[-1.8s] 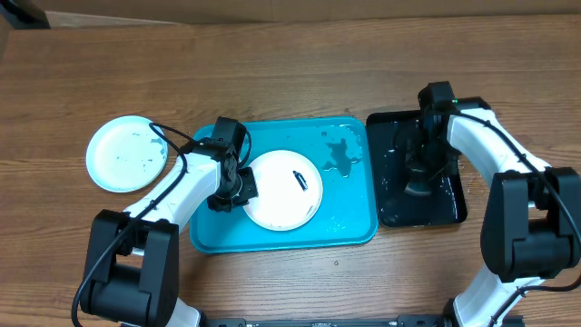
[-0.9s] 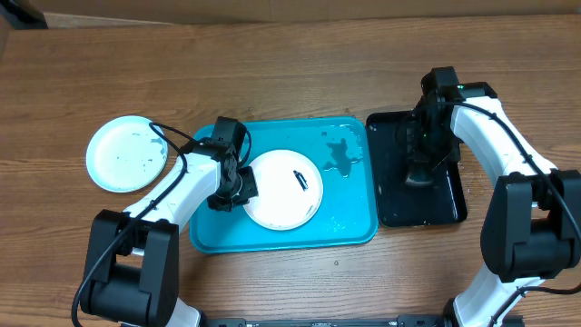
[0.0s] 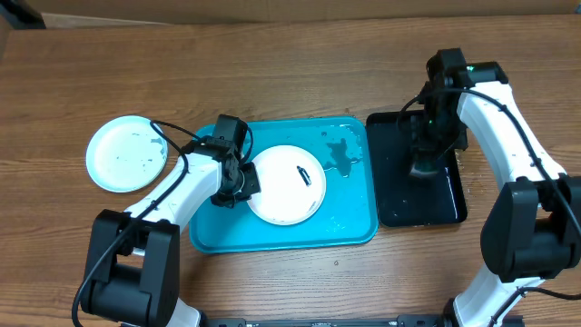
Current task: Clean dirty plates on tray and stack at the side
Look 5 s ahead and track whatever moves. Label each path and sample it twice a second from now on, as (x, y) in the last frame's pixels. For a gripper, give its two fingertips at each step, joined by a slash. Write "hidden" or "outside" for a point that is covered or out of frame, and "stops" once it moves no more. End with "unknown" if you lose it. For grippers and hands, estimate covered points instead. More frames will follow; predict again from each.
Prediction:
green sponge: (424, 164) (409, 155) (345, 158) (310, 167) (312, 174) (313, 178) (314, 181) (308, 184) (299, 179) (355, 158) (407, 158)
robot's right gripper: (422, 156)/(422, 156) (418, 152)/(418, 152) (333, 151)/(333, 151) (305, 160)/(305, 160) (306, 171)/(306, 171) (312, 170)/(312, 170) (312, 171)/(312, 171) (306, 177)/(306, 177) (286, 192)/(286, 192) (349, 150)/(349, 150) (411, 148)/(411, 148)

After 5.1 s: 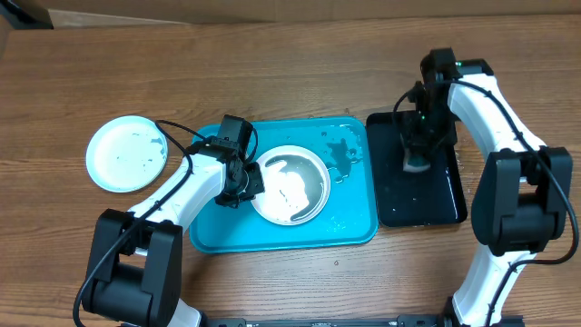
white plate: (290, 185) (290, 185) (290, 185) (290, 180) (290, 151) (334, 136) (393, 144) (416, 148) (422, 142) (427, 140) (418, 148)
robot's left gripper: (249, 194)/(250, 194) (246, 194)/(254, 192) (247, 195)/(253, 194) (250, 196)/(250, 195) (244, 166)/(245, 166) (283, 129)/(283, 129) (358, 143)/(358, 143) (404, 140)/(404, 140) (401, 125)/(401, 125) (403, 129)/(403, 130) (399, 152)/(399, 152)
robot's right gripper: (414, 152)/(414, 152) (401, 141)/(437, 142) (466, 116)/(508, 134) (491, 113)/(532, 135) stops

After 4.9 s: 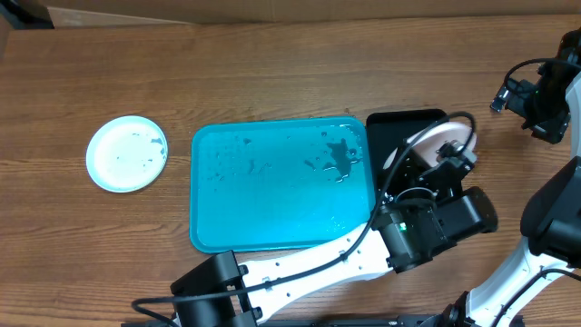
white plate: (430, 153) (367, 129) (252, 117) (152, 135) (121, 148) (121, 149) (126, 153) stops
robot's left gripper: (402, 143)/(402, 143) (347, 138)/(348, 138) (208, 128)/(208, 128) (109, 167)/(109, 167) (86, 174)/(86, 174) (89, 176)/(90, 174) (86, 181)/(97, 165) (103, 171)/(134, 140) (115, 164)/(147, 135) stops
robot's right gripper: (491, 112)/(532, 134) (491, 113)/(532, 134) (491, 112)/(532, 134) (491, 112)/(532, 134) (491, 112)/(532, 134) (491, 112)/(532, 134) (491, 112)/(532, 134) (491, 112)/(532, 134) (491, 112)/(532, 134) (490, 112)/(531, 133) (512, 70)/(579, 85)

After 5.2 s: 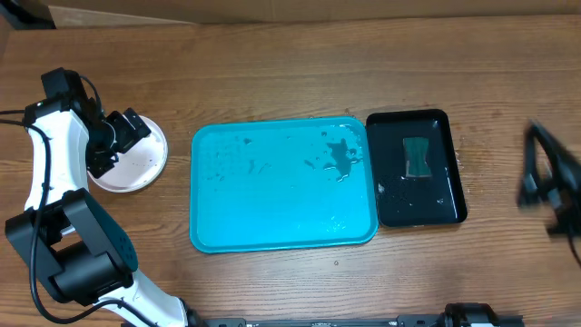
robot's left gripper: (115, 164)/(147, 135) (115, 164)/(147, 135) (115, 164)/(148, 135) (115, 164)/(148, 135) (115, 164)/(148, 135) (115, 164)/(148, 135) (123, 160)/(156, 133) (205, 119)/(251, 110) (128, 146)/(182, 129) (112, 175)/(164, 165) (127, 183)/(176, 175)
robot's right gripper: (527, 130)/outside (541, 233)/outside (439, 187)/(500, 166) (426, 182)/(475, 176) (426, 185)/(475, 183) stops

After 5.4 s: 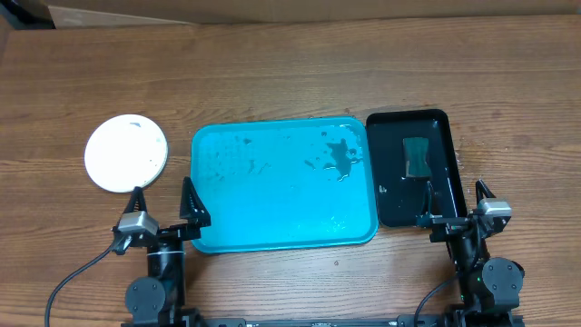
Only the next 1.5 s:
robot's left gripper: (141, 188)/(186, 178) (151, 196)/(199, 189) stops

